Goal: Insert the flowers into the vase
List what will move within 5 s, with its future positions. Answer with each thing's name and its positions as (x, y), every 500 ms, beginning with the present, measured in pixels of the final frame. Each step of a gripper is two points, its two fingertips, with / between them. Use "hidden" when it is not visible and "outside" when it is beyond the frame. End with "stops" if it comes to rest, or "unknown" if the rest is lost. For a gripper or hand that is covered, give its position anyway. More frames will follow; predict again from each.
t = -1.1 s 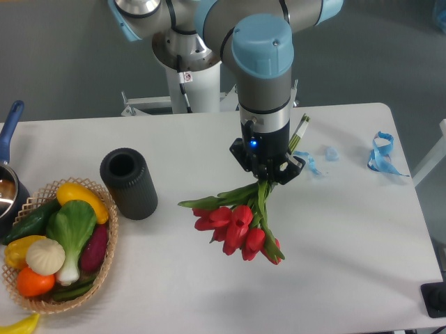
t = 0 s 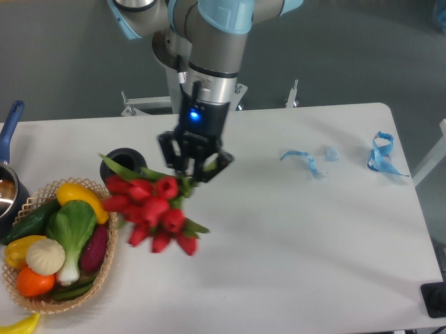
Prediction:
red tulip bouquet: (158, 205) (82, 167) (49, 115) (60, 78) (75, 84) (82, 98) (90, 120) (100, 140) (110, 156) stops
gripper: (185, 192)/(185, 192) (103, 177)/(103, 177) (59, 149)/(59, 149) (73, 104)/(73, 104) (87, 124)/(87, 124) (90, 130)/(90, 130) (99, 151)/(97, 148) (109, 164)/(100, 149) (142, 168)/(120, 138) (181, 161)/(152, 136) (250, 157)/(213, 140)

